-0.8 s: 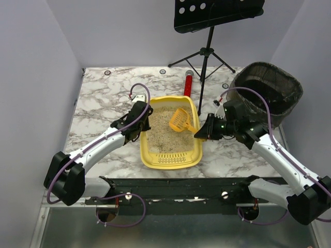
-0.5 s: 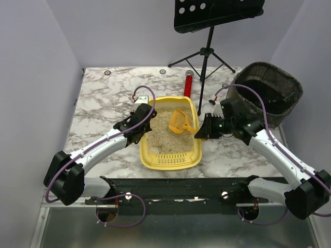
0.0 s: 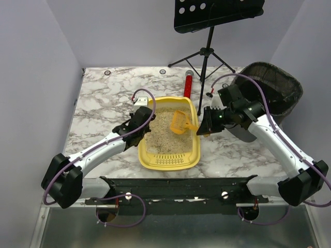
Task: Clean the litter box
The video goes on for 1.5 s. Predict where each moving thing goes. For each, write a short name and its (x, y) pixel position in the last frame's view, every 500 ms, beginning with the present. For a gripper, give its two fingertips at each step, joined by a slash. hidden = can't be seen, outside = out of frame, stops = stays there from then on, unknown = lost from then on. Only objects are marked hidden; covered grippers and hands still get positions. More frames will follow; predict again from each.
orange slotted litter scoop: (185, 124) (174, 124) (167, 127) (164, 133)
robot's left gripper: (143, 123)/(145, 123) (141, 127)/(143, 127) (135, 122)/(153, 121) (130, 111)/(149, 107)
robot's right gripper: (198, 134)/(200, 134) (184, 127)/(186, 127) (176, 128)/(188, 128) (186, 113)/(200, 110)

